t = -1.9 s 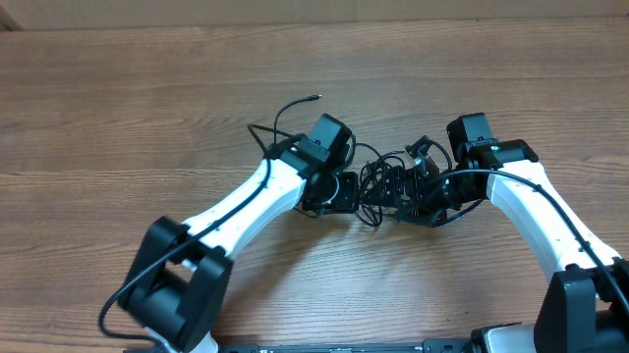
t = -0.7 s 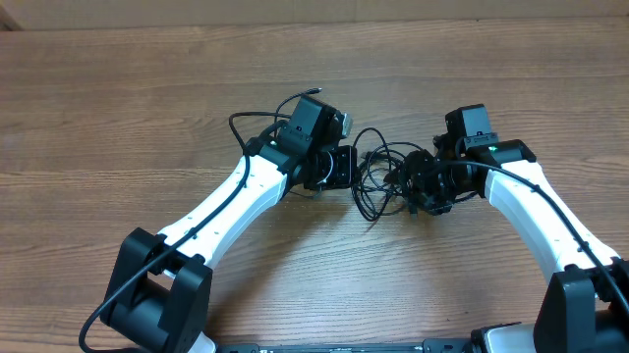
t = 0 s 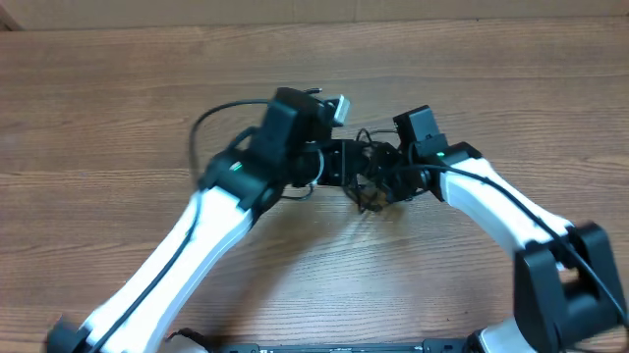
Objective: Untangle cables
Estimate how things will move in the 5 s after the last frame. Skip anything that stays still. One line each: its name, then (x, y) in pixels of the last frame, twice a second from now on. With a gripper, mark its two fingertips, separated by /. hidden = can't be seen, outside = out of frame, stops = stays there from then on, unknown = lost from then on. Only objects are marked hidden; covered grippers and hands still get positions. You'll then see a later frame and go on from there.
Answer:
black coiled cable bundle: (360, 175) (342, 175) (352, 186) (354, 187) (357, 188) (360, 188) (347, 205) (342, 217) stops
thin black cable: (371, 180) (349, 188) (352, 210) (365, 209) (378, 207) (391, 206) (380, 216) (375, 223) stops
robot's left gripper: (365, 160)/(365, 160) (264, 126)/(265, 126) (220, 169)/(221, 169) (207, 161)/(207, 161) (149, 156)/(149, 156) (193, 152)/(209, 142) (258, 164)/(275, 159) (327, 175)/(345, 191) (336, 174)/(354, 181) (345, 180)/(360, 186) (356, 188)/(360, 190)
robot's right gripper: (363, 171)/(379, 183) (363, 190)/(380, 203) (393, 188)/(410, 207) (454, 192)/(470, 214) (457, 205)/(457, 205) (431, 171)/(431, 171) (383, 180)/(383, 180) (382, 190)/(382, 190) stops

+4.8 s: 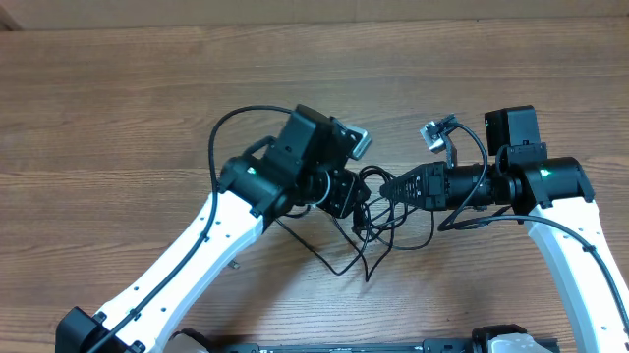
black coiled cable bundle: (346, 219) (346, 218) (346, 218) (327, 206) (305, 194) (293, 196) (287, 195) (269, 193) (287, 201) (293, 206) (293, 204)
thin black cable: (378, 226) (376, 226) (374, 226) (354, 210) (331, 191) (314, 198) (308, 201) (289, 199) (312, 199) stops
robot's left gripper: (356, 189)/(367, 194) (352, 185)/(360, 189) (351, 187)/(351, 187) (319, 161)/(320, 161) (323, 161)/(323, 161) (305, 141)/(305, 141) (251, 127)/(252, 127) (262, 150)/(262, 150) (288, 157)/(288, 157) (313, 161)/(313, 161) (310, 152)/(311, 152)
robot's right gripper: (384, 193)/(384, 193) (383, 194)/(383, 194) (389, 192)/(390, 192) (402, 188)/(423, 195) (359, 183)/(388, 191) (333, 182)/(346, 184) (384, 190)/(384, 190) (362, 204)/(362, 204) (361, 209)/(361, 209) (383, 213)/(387, 214) (344, 213)/(365, 212)

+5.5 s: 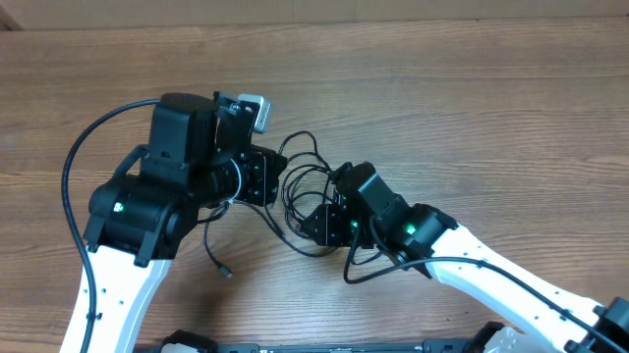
black coiled cable bundle: (293, 206) (293, 211) (293, 211) (293, 211) (293, 211) (293, 211) (293, 211) (292, 213) (291, 217) (289, 224) (289, 232)
thin black cable: (313, 194) (317, 197) (317, 197) (317, 197) (317, 197) (317, 197) (317, 197) (317, 199) (317, 203) (316, 212) (317, 222)
robot's left gripper: (283, 162)/(284, 162) (286, 163)/(286, 163) (285, 164)/(286, 164) (285, 166)/(285, 166) (285, 166)/(285, 166) (285, 166)/(285, 166) (285, 167)/(285, 167) (285, 167)/(285, 167) (284, 168)/(285, 168) (281, 168)/(287, 168) (260, 177)/(309, 175)
robot's right gripper: (307, 226)/(321, 227) (328, 216)/(342, 219) (333, 221)/(345, 224) (337, 228)/(343, 230) (342, 233)/(350, 235) (342, 228)/(348, 230) (342, 226)/(347, 228) (344, 228)/(345, 228) (346, 238)/(347, 238) (341, 247)/(341, 247) (337, 226)/(338, 226)

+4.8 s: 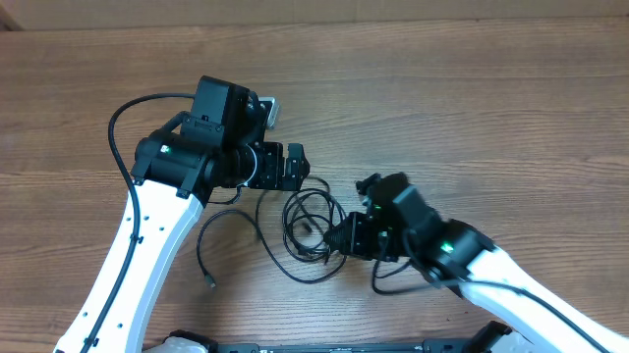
black coiled cable bundle: (287, 231) (293, 233) (324, 204) (336, 201) (329, 216) (321, 231) (316, 240) stops
thin black cable: (314, 222) (320, 222) (358, 169) (360, 169) (367, 171) (375, 172) (379, 174) (379, 174) (378, 174) (376, 173) (369, 169)
robot's left gripper: (259, 167)/(307, 169) (275, 190)/(321, 192) (295, 192)/(338, 201) (341, 183)/(382, 179) (323, 220)/(364, 205) (292, 231)/(333, 215) (285, 226)/(325, 209) stops
robot's right gripper: (330, 239)/(330, 239) (345, 207)/(345, 207) (382, 137)/(382, 137) (368, 140)/(368, 140) (451, 69)/(452, 69) outside (486, 144)/(501, 151) (424, 217)/(446, 226) (374, 236)/(400, 244) (370, 229)/(371, 229) (396, 209)/(396, 209)

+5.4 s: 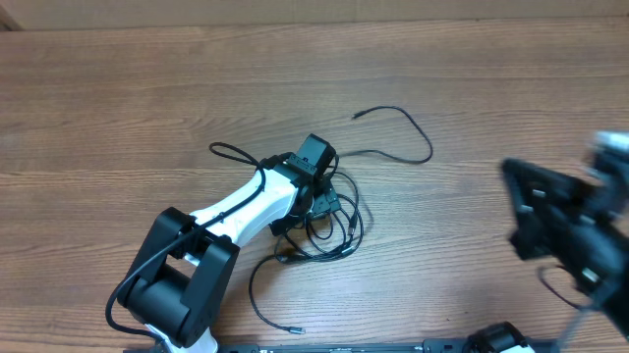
black coiled cable bundle: (313, 241) (311, 240) (301, 237) (297, 235) stops
thin black cable: (364, 167) (354, 168) (341, 166) (336, 165) (335, 165) (334, 165) (368, 160) (420, 148) (503, 119) (598, 201) (604, 208)
robot's left gripper: (285, 223)/(326, 206) (293, 215)/(317, 205) (277, 226)/(277, 226) (272, 227)/(272, 226) (272, 227)/(272, 227) (270, 227)/(270, 227) (267, 227)/(270, 225) (252, 235)/(288, 208) (254, 228)/(290, 201) stops
robot's right gripper: (510, 163)/(510, 163) (439, 211)/(477, 212) (381, 223)/(399, 225) (326, 226)/(339, 220) (319, 219)/(328, 213) (318, 226)/(318, 226) (351, 171)/(351, 171) (457, 158)/(457, 158) outside outside outside

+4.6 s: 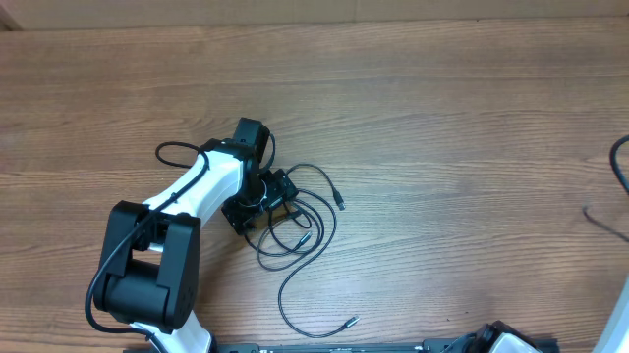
thin black cable: (617, 224) (604, 208) stops
robot's left gripper: (254, 227)/(290, 201) (255, 226)/(290, 199) (255, 224)/(291, 198) (255, 224)/(291, 198) (255, 224)/(291, 198) (255, 224)/(291, 198) (269, 207)/(305, 184) (254, 153)/(301, 139) (219, 156)/(279, 154) (213, 200)/(267, 188) (255, 200)/(296, 185)
robot's right gripper: outside outside (627, 126)/outside (450, 114)/(482, 140) (376, 161)/(417, 182) (370, 185)/(418, 202) (398, 206)/(449, 223) (416, 212)/(467, 231) (391, 219)/(436, 238) (387, 223)/(431, 242) (387, 223)/(430, 242)

